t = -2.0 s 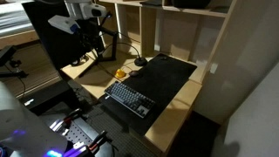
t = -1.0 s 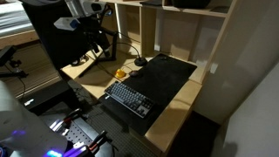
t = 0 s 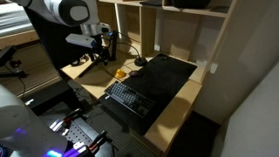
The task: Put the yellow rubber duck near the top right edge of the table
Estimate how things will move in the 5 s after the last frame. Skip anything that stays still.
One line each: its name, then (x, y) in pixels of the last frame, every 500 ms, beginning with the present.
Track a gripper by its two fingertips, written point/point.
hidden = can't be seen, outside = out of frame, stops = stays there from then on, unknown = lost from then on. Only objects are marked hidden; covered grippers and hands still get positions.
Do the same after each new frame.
yellow rubber duck: (120, 74) (120, 74) (120, 74) (120, 74) (120, 74) (120, 74) (120, 74) (120, 72) (120, 70) (120, 68) (124, 61)
gripper: (106, 64)/(94, 61) (106, 66)/(94, 63) (112, 70)/(102, 66) (112, 71)/(103, 67) (116, 70)/(108, 66) (117, 71)/(110, 66) (121, 71)/(115, 66) (121, 73)/(115, 69) (121, 74)/(119, 72) (121, 71)/(119, 70) (123, 62)/(121, 60)

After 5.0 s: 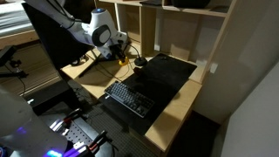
yellow rubber duck: (124, 61) (120, 64) (113, 67) (105, 63) (102, 64) (96, 78) (96, 81) (110, 76) (124, 72) (140, 70) (156, 78)
black wired mouse: (137, 72) (135, 76) (135, 77) (133, 76) (131, 76) stops
gripper: (123, 62)/(121, 60) (121, 65)/(119, 63) (114, 67)/(112, 65) (105, 63)/(103, 60) (104, 64)/(102, 61) (97, 82)/(95, 80) (94, 82)/(92, 80) (112, 70)/(110, 68) (116, 69)/(114, 67) (143, 72)/(142, 69) (153, 77)/(153, 74)

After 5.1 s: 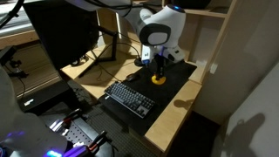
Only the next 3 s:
yellow rubber duck: (159, 79) (166, 81) (172, 83) (177, 86) (182, 90) (185, 94) (184, 95)
gripper: (157, 79)/(157, 76) (166, 82)/(167, 79) (176, 85)/(177, 82) (179, 84)/(180, 81) (181, 91)/(182, 89) (183, 94)/(185, 92) (182, 94)/(186, 90)

